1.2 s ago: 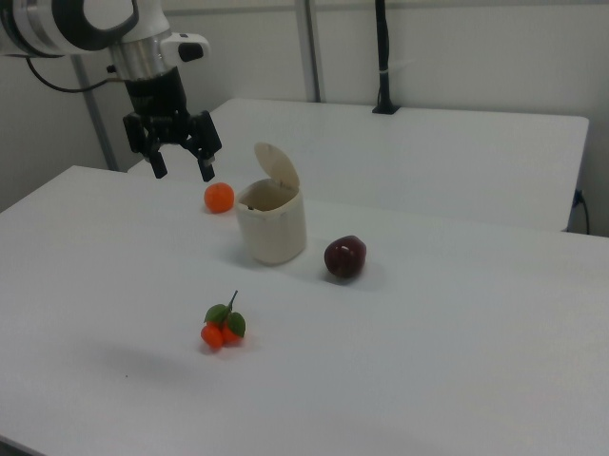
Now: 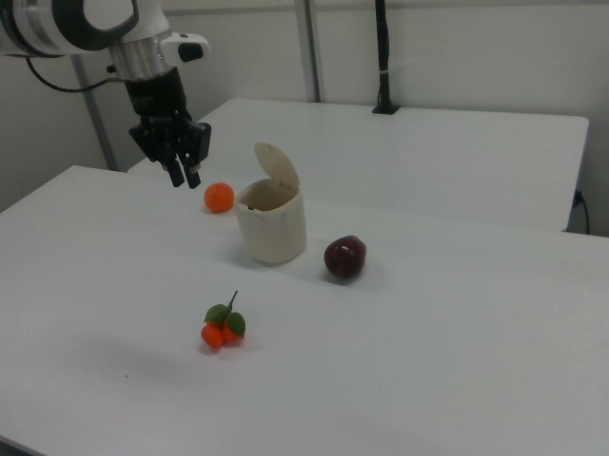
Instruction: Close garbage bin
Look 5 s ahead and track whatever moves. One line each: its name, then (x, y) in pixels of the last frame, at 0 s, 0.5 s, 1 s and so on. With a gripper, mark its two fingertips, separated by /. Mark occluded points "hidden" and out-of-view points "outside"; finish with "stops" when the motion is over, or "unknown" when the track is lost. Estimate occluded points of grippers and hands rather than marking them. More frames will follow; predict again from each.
cream garbage bin lid: (277, 166) (277, 166) (277, 166) (277, 166) (277, 166) (277, 166) (273, 171) (270, 181) (267, 193) stops
gripper: (197, 185)/(181, 184) (191, 184)/(191, 184) (232, 158)/(232, 158) (268, 131)/(267, 131) (284, 132)/(283, 132) (286, 139)/(286, 138) (280, 154)/(280, 154) (256, 183)/(255, 183) (255, 197)/(255, 197) (256, 201)/(255, 201) (256, 202)/(256, 202)

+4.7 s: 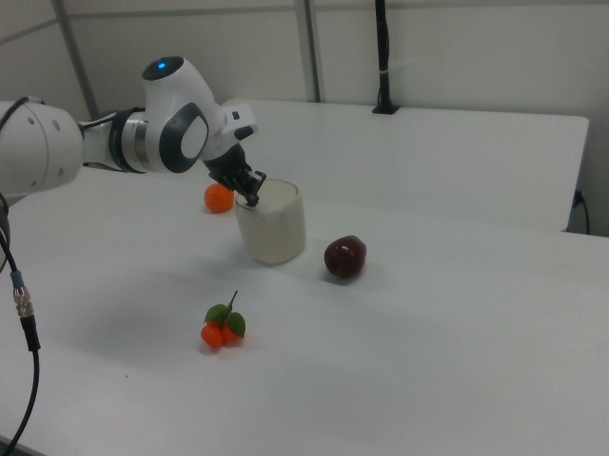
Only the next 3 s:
gripper: (256, 201)/(256, 201) (256, 202)/(256, 202) (256, 202)/(256, 202) (256, 201)/(256, 201) (232, 183)/(232, 183) (195, 184)/(195, 184) (179, 183)/(166, 182)

